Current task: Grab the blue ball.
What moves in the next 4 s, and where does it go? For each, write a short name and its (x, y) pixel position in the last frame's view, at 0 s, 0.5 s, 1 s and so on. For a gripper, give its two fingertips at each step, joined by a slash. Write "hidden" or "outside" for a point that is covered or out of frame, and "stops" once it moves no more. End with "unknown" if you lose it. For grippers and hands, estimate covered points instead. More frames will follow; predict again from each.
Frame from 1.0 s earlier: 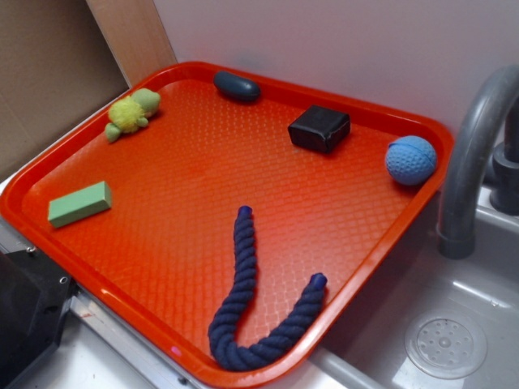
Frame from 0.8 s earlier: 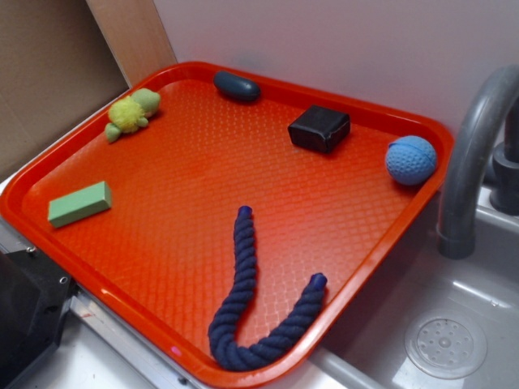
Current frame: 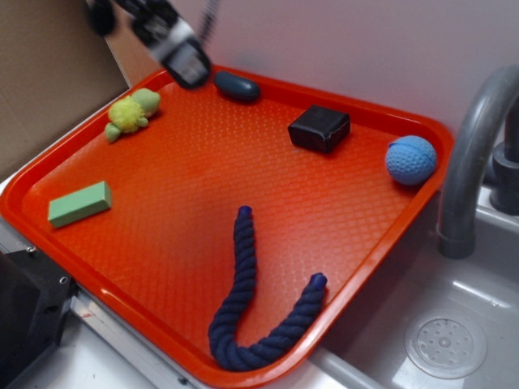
blue dimpled ball: (411, 160) (411, 160) (411, 160) (411, 160) (411, 160) (411, 159) (397, 165) (250, 81) (116, 27)
robot's right gripper: (177, 41)/(195, 71) (240, 74)/(249, 112) (241, 75)/(251, 113) (343, 123)/(356, 170) (379, 141)/(394, 190) (411, 153)/(426, 194) (390, 161)/(402, 192) (244, 86)/(256, 109) (107, 32)/(137, 48)

